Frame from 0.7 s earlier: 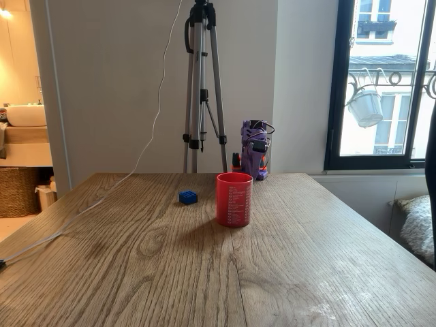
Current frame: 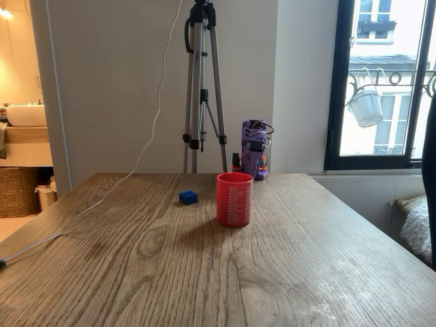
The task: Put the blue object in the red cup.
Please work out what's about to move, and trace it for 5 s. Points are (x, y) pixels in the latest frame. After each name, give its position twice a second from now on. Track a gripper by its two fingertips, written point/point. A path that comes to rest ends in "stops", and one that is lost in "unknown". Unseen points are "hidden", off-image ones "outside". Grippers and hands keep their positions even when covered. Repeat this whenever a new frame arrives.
blue toy brick: (188, 198) (188, 198) (188, 198) (188, 198) (188, 198) (188, 198) (188, 198) (188, 177) (189, 151) (199, 145) (215, 153)
purple robot gripper: (252, 178)/(254, 180) (246, 178)/(248, 179) (232, 179)/(235, 181) (212, 182)/(216, 183) (192, 185)/(198, 185) (175, 190)/(198, 193) (170, 197)/(196, 198) (174, 178)/(193, 176) (179, 153)/(191, 149) (193, 148)/(199, 143) (212, 157)/(214, 151)

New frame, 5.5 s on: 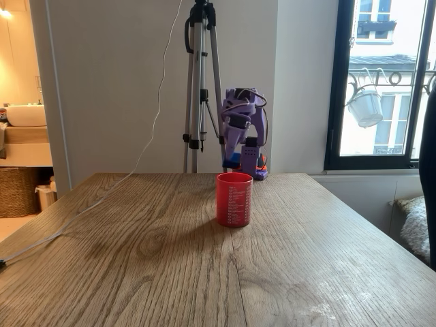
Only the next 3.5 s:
purple robot gripper: (231, 166)/(228, 159) (226, 168)/(226, 165) (232, 154)/(233, 151) (245, 128)/(247, 125) (258, 103)/(260, 99) (258, 125)/(261, 123) (256, 159)/(258, 159) (255, 180)/(257, 181)

